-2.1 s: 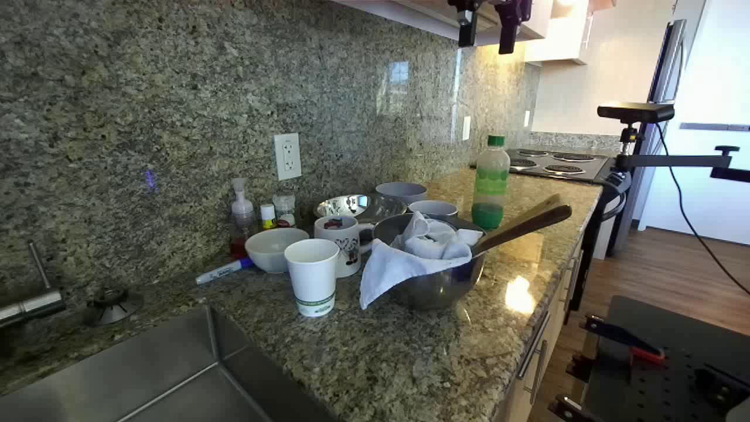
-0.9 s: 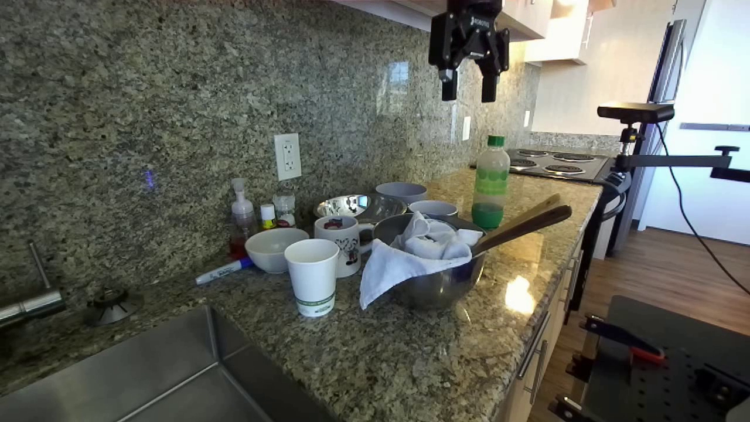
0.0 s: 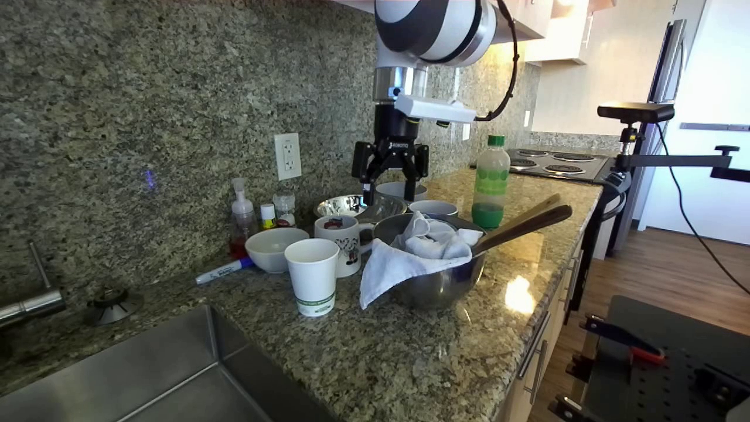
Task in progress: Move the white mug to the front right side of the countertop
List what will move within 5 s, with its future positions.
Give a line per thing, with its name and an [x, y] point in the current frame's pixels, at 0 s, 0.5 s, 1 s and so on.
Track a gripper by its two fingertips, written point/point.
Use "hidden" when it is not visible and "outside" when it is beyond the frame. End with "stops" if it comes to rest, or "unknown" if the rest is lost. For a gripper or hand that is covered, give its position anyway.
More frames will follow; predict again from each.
white cartoon-print mug: [341, 245] [341, 245] [341, 245] [341, 245] [341, 245] [341, 245] [341, 245] [341, 245] [340, 244] [340, 239] [345, 230]
gripper: [408, 200]/[371, 203] [382, 204]/[345, 208] [381, 204]/[345, 209] [374, 210]/[339, 215] [370, 223]/[335, 229] [367, 219]/[332, 223] [370, 221]/[336, 226] [366, 227]/[340, 231] [355, 230]/[349, 232] [355, 230]/[351, 231] [360, 220]/[357, 221]

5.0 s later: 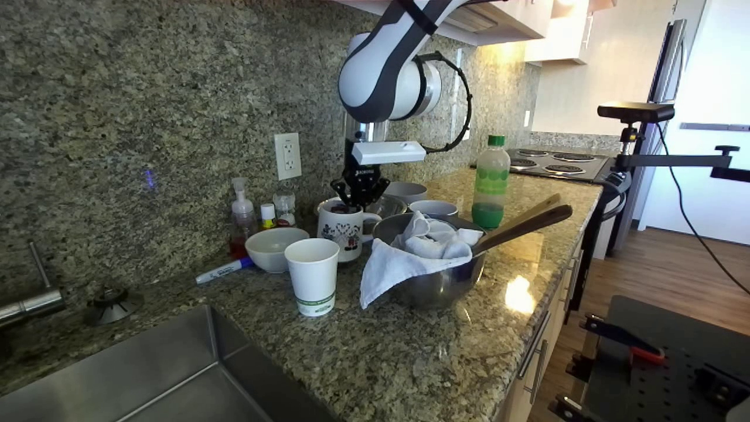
white cartoon-print mug: [345, 230] [354, 204] [377, 185] [406, 174] [432, 164] [463, 162] [478, 166] [489, 170] [497, 185] [514, 196] [519, 212]
gripper: [360, 220]/[357, 221] [370, 193]/[366, 194] [393, 175]/[389, 175] [422, 162]/[419, 163] [447, 156]/[443, 156] [478, 154]/[474, 154] [499, 151]/[495, 152] [507, 160]/[503, 160] [515, 177]/[511, 177] [533, 188]/[529, 188] [539, 205]/[535, 205]

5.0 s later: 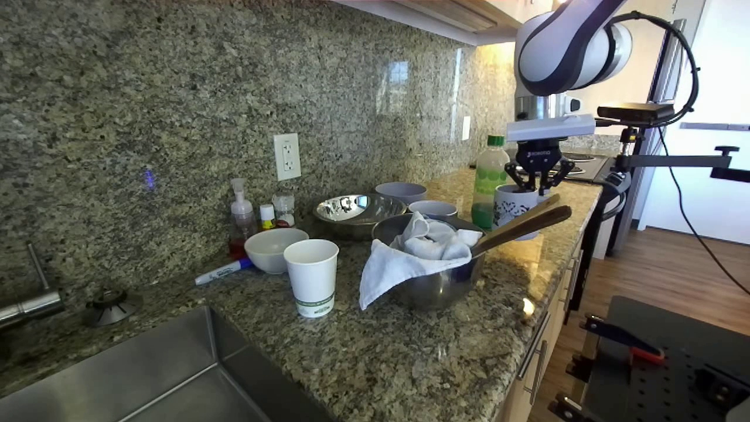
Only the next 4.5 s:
white cartoon-print mug: [519, 212] [516, 224] [513, 231] [509, 236] [508, 239] stops
gripper: [539, 205]/[535, 205] [534, 216]/[529, 216] [532, 225]/[528, 225] [527, 230]/[523, 230] [526, 236]/[522, 236] [527, 237]/[522, 236] [537, 235]/[510, 233] [536, 212]/[493, 209] [516, 169]/[473, 168] [484, 158]/[443, 155]

